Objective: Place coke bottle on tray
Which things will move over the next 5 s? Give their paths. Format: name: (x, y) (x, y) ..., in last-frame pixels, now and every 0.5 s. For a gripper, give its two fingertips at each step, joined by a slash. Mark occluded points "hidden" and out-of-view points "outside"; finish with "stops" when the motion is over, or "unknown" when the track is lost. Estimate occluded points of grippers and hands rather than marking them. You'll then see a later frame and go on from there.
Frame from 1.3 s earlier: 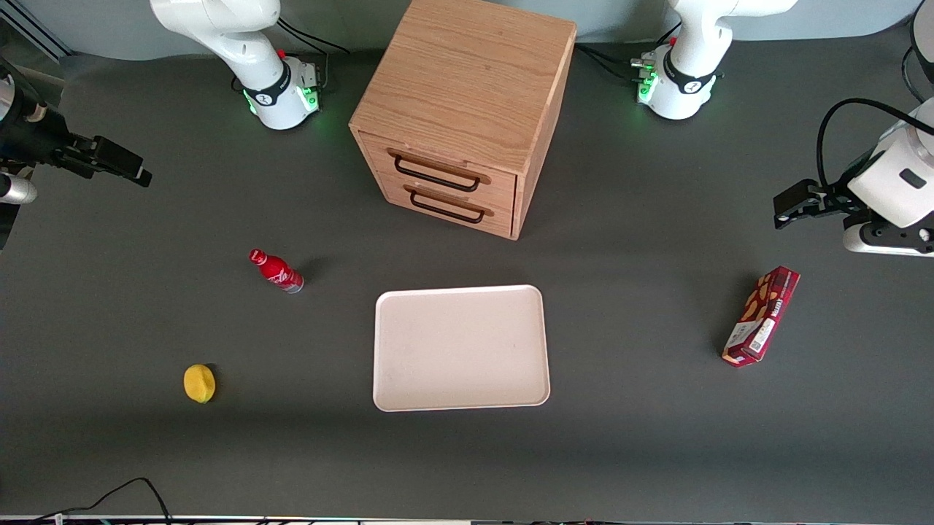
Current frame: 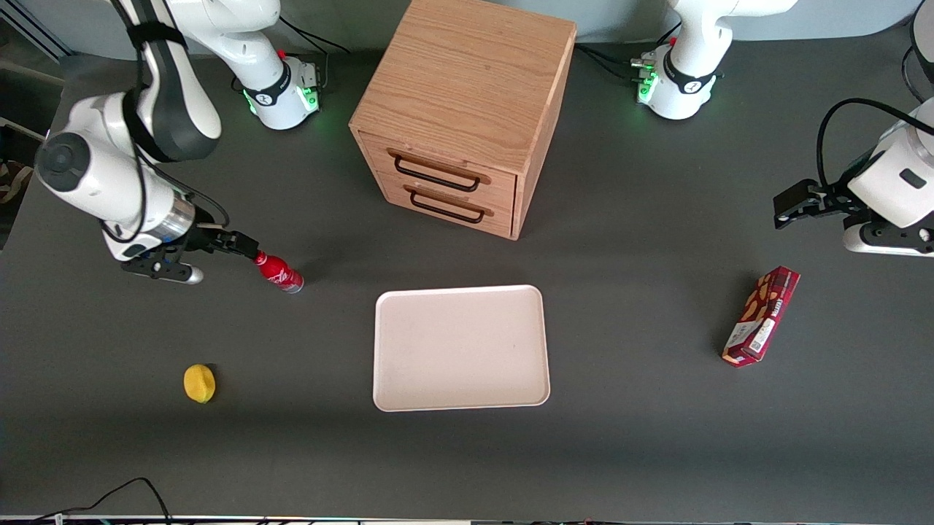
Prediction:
red coke bottle: (279, 273) (279, 273) (271, 270) (262, 267) (254, 264) (335, 336) (382, 374) (391, 381) stops
left gripper: (255, 255)/(260, 245) (269, 265)/(275, 255) (258, 265)/(264, 254) (243, 263)/(249, 251) (228, 261)/(234, 248) (315, 340)/(321, 325) (369, 383)/(375, 368) (321, 336)/(326, 321) (238, 261)/(243, 245) (172, 200)/(176, 185) (155, 181)/(158, 169)

